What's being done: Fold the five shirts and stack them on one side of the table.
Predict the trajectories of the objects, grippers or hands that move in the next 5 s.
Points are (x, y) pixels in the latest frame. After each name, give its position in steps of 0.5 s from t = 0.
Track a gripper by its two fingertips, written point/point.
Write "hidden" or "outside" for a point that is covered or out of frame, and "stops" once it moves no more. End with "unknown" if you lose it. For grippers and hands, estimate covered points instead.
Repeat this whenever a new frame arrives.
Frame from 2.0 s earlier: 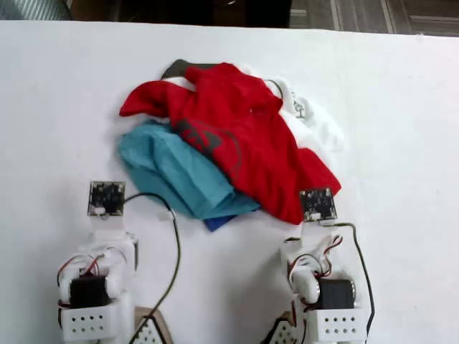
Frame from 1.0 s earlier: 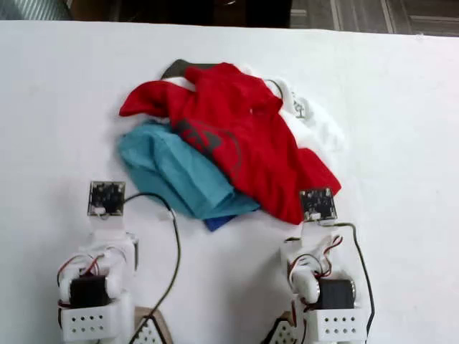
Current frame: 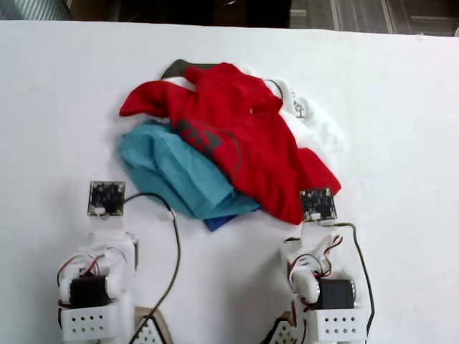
right gripper: (304, 236)/(313, 236) (304, 236)/(313, 236) (304, 236)/(313, 236) (304, 236)/(313, 236) (304, 236)/(313, 236) (304, 236)/(313, 236) (297, 213)/(313, 209) (283, 192)/(305, 184) (278, 165)/(304, 151) (257, 142)/(280, 128) (231, 147)/(251, 136)

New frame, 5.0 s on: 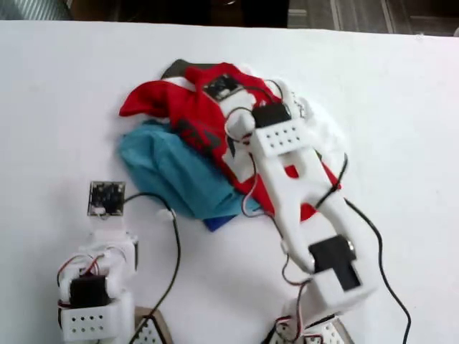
red shirt: (237, 136) (235, 136) (235, 137) (235, 137) (235, 137) (235, 137) (235, 137) (235, 137) (235, 137) (235, 137) (225, 138)
teal shirt: (183, 172) (183, 172) (183, 172) (183, 172) (183, 172) (183, 172) (183, 172) (183, 172) (183, 172) (183, 172) (163, 165)
royal blue shirt: (240, 178) (240, 178) (240, 178) (240, 178) (240, 178) (240, 178) (240, 178) (240, 178) (240, 178) (240, 178) (231, 175)
left gripper: (106, 234)/(115, 234) (106, 234)/(115, 234) (106, 234)/(115, 234) (105, 219)/(113, 219) (87, 171)/(93, 171) (82, 161)/(87, 161) (138, 135)/(149, 140) (161, 140)/(186, 151) (172, 154)/(212, 171) (183, 168)/(238, 191) (163, 160)/(176, 165)
right gripper: (231, 147)/(251, 136) (227, 140)/(234, 136) (254, 113)/(261, 110) (318, 120)/(326, 120) (323, 125)/(331, 124) (329, 129)/(337, 129) (334, 150)/(343, 149) (335, 158)/(343, 157) (334, 162)/(342, 161) (333, 166)/(341, 165) (333, 166)/(341, 165)

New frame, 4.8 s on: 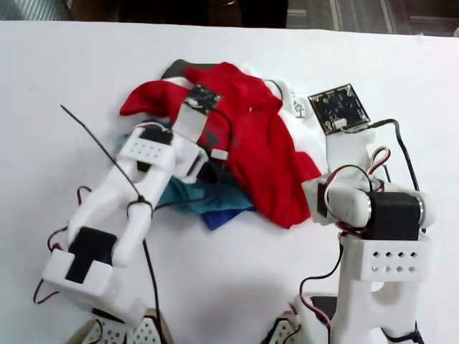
red shirt: (235, 137) (210, 140) (186, 149) (172, 154) (172, 154) (151, 157) (97, 166) (44, 174) (14, 180) (18, 184) (17, 199)
teal shirt: (181, 171) (136, 158) (59, 154) (24, 165) (36, 184) (31, 182) hidden hidden hidden hidden hidden
white printed shirt: (262, 125) (245, 129) (235, 133) (228, 135) (228, 135) (221, 135) (204, 135) (186, 135) (176, 135) stops
dark grey shirt: (186, 106) (172, 110) (164, 113) (159, 115) stops
royal blue shirt: (240, 178) (218, 171) (211, 169) (207, 168) stops
left gripper: (183, 168)/(199, 174) (133, 148)/(141, 150) outside outside (74, 142)/(133, 138) (141, 140)/(194, 150) outside outside outside (24, 133)/(53, 114) (118, 134)/(179, 142)

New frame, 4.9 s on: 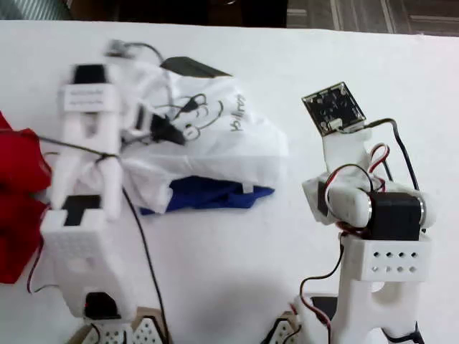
white printed shirt: (176, 135) (170, 133) (164, 132) (98, 151) (33, 170) (22, 173) stops
dark grey shirt: (156, 115) (156, 115) (156, 115) (156, 115) (156, 115) (156, 115) (156, 115) (156, 115) (137, 120) (112, 125) (88, 131)
left gripper: (118, 133)/(184, 141) (119, 138)/(155, 143) (119, 143)/(126, 145) outside outside outside outside (39, 107)/(99, 97) (33, 113)/(78, 105) (24, 120)/(53, 114) (16, 126)/(27, 124)
right gripper: (331, 165)/(339, 163) (331, 165)/(339, 163) (331, 165)/(339, 163) (326, 164)/(334, 162) (321, 164)/(329, 161) (295, 174)/(303, 170) (288, 176)/(296, 173) stops

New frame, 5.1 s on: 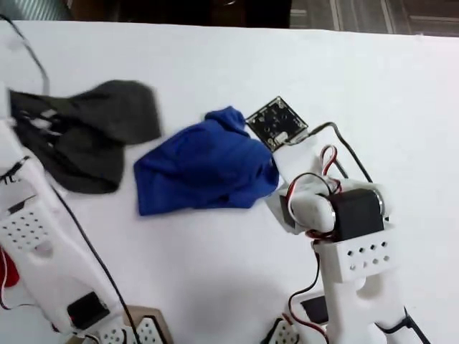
dark grey shirt: (83, 132) (27, 133) stops
royal blue shirt: (207, 168) (207, 168) (207, 168) (207, 168) (207, 168) (207, 168) (207, 168) (207, 168) (207, 168) (216, 160) (235, 129)
left gripper: (14, 128)/(22, 126) outside outside outside outside outside (0, 136)/(6, 101) (0, 139)/(5, 106) outside outside (0, 122)/(62, 105)
right gripper: (288, 177)/(296, 173) (285, 165)/(293, 162) (257, 178)/(267, 172) (181, 179)/(194, 164) (141, 186)/(155, 165) (142, 179)/(151, 166) (168, 145)/(175, 139) (150, 165)/(162, 151) (147, 173)/(154, 165) (177, 138)/(183, 133) (240, 60)/(247, 57)

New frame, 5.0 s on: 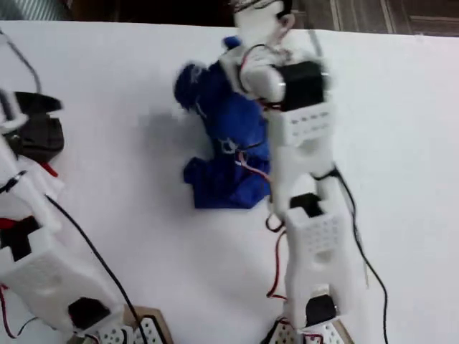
royal blue shirt: (235, 129) (273, 140) (290, 145) (316, 158) (328, 173) (326, 177) (326, 177) (326, 177) (325, 177) (308, 173) (244, 169)
left gripper: (0, 122)/(62, 105) (115, 136)/(181, 146) (162, 162)/(216, 180) (201, 176)/(229, 190) (180, 158)/(189, 162) (130, 142)/(139, 144) (81, 143)/(92, 142) (42, 143)/(54, 140) (39, 140)/(57, 135) (15, 146)/(28, 140) outside
right gripper: (240, 60)/(247, 57) (367, 77)/(375, 79) (408, 105)/(415, 108) (444, 134)/(449, 139) (418, 141)/(432, 148) (376, 138)/(401, 145) (365, 143)/(392, 149) (363, 155)/(393, 163) (367, 174)/(386, 180) (325, 162)/(335, 164) (223, 159)/(230, 155)

